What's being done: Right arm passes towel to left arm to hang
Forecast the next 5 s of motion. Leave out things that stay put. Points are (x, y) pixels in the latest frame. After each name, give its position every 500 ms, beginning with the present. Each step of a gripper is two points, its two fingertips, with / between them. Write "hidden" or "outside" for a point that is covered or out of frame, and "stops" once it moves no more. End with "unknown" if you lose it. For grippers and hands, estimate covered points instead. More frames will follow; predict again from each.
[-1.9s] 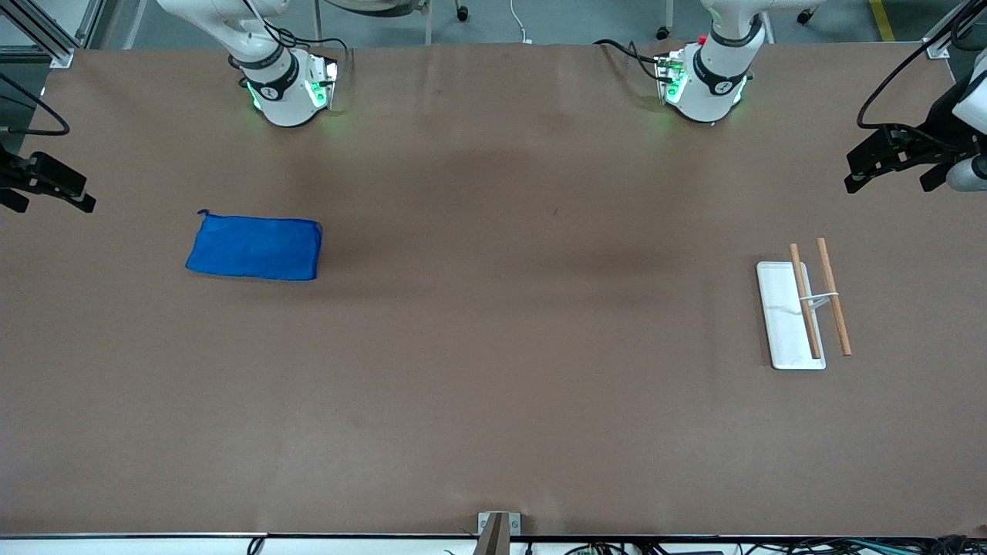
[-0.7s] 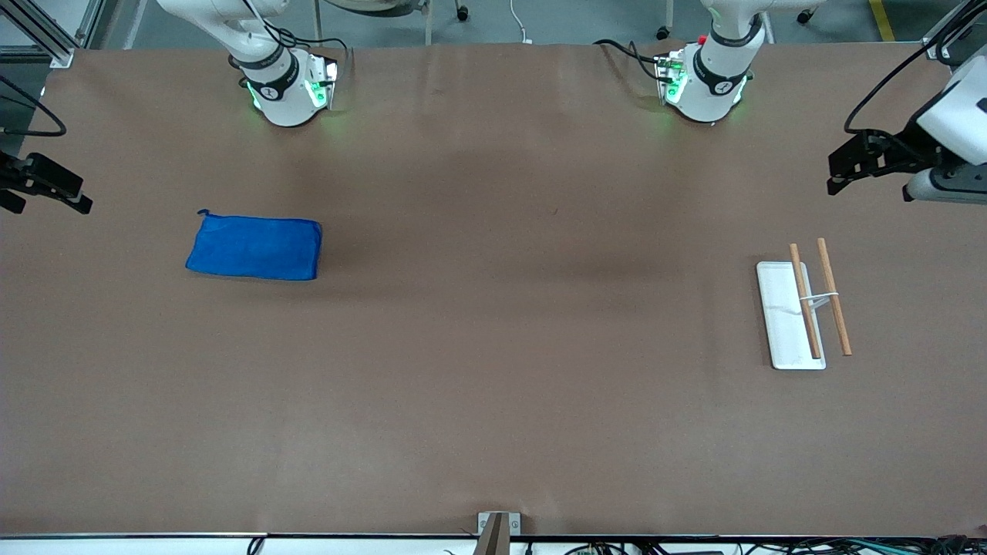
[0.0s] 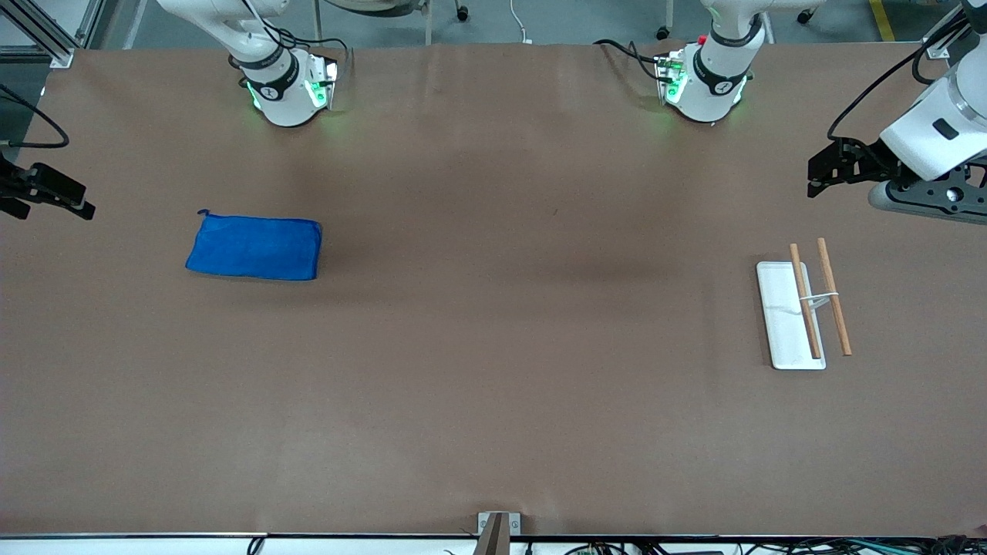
blue towel: (254, 247) (254, 247) (254, 247) (254, 247) (254, 247) (254, 247) (255, 247) (256, 248) (257, 248) (247, 256) (303, 241)
robot's left gripper: (811, 193)/(877, 204) (809, 197)/(874, 206) (805, 201)/(868, 210) (801, 204)/(863, 213) (792, 208)/(853, 218) (790, 209)/(850, 218) (787, 208)/(847, 218) (786, 209)/(844, 218) (788, 210)/(839, 218) (788, 214)/(818, 220) (709, 224)/(725, 231)
robot's right gripper: (29, 213)/(90, 214) (72, 225)/(126, 224) (139, 241)/(184, 240) (180, 239)/(221, 238) (205, 250)/(242, 249) (221, 252)/(257, 250) (230, 254)/(263, 252) (235, 254)/(259, 253) (244, 248)/(250, 248) (225, 251)/(232, 250) (250, 248)/(257, 248)

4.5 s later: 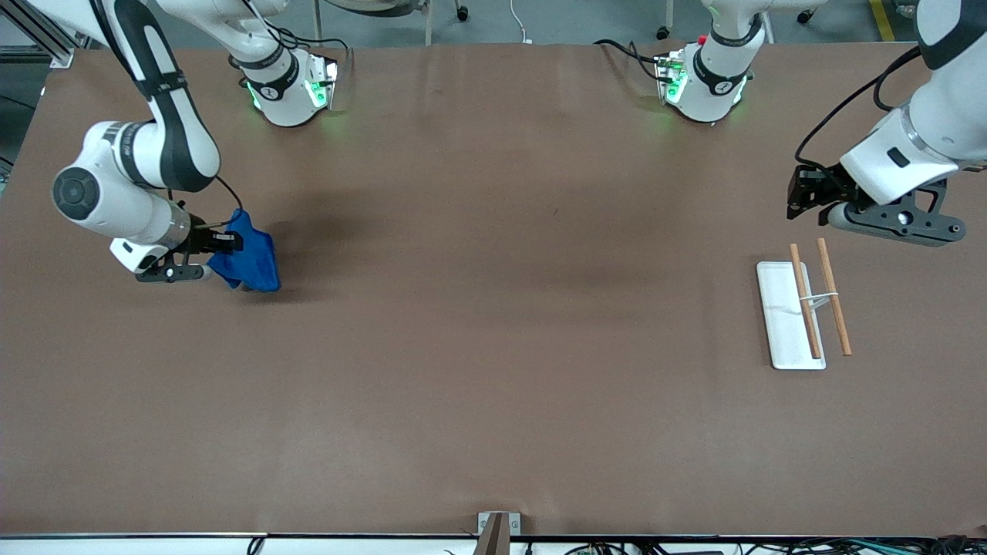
blue towel: (247, 256) (303, 241) (359, 226) (413, 208) (459, 173) (474, 170) (486, 170) (499, 171) (508, 193) (515, 238) (519, 297)
robot's left gripper: (788, 214)/(818, 220) (710, 224)/(726, 231) (643, 236)/(666, 253) (598, 243)/(606, 265) (565, 228)/(553, 251) (541, 216)/(520, 240) (532, 206)/(510, 231) (524, 217)/(515, 226) (527, 222)/(527, 223) (546, 244)/(546, 245) (532, 286)/(532, 286)
robot's right gripper: (226, 251)/(232, 250) (250, 248)/(256, 248) (346, 226)/(352, 224) (411, 194)/(416, 191) (457, 160)/(461, 156) (487, 155)/(490, 151) (502, 158)/(504, 154) (503, 158)/(505, 154) (508, 169)/(511, 165) (449, 212)/(467, 195) (314, 261)/(346, 246)

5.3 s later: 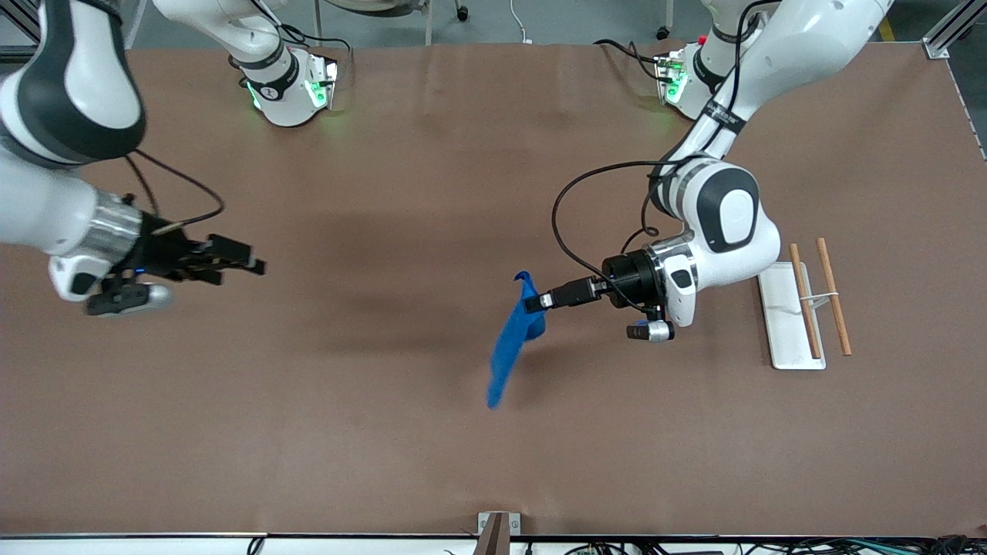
blue towel: (515, 335) (538, 348) (547, 355) (562, 355) (605, 331) (686, 296) (759, 286) (791, 290) (810, 305) (818, 311) (833, 314)
robot's left gripper: (524, 306)/(524, 306) (547, 335)/(547, 335) (560, 334)/(560, 334) (567, 330)/(568, 330) (621, 300)/(622, 300) (726, 265)/(726, 265) (807, 256)/(807, 256) (864, 269)/(865, 269) (892, 290)/(892, 290) (907, 294)/(908, 294) (929, 307)/(930, 307)
robot's right gripper: (225, 278)/(265, 268) (91, 286)/(142, 282) (50, 260)/(111, 258) (42, 209)/(102, 207) (8, 213)/(69, 215) (11, 212)/(72, 212) (35, 209)/(95, 209) (49, 209)/(108, 207) stops

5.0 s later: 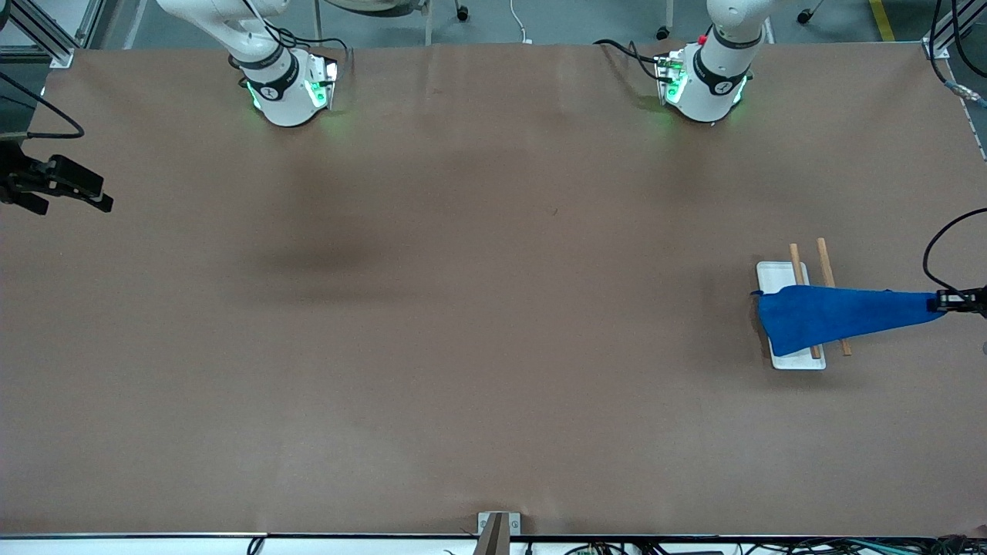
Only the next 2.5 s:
blue towel: (833, 315) (831, 316) (823, 317) (815, 317) stops
robot's left gripper: (929, 307)/(930, 307) (933, 309)/(945, 309) (948, 311)/outside (966, 291)/outside (921, 232)/outside (861, 191)/(930, 187)

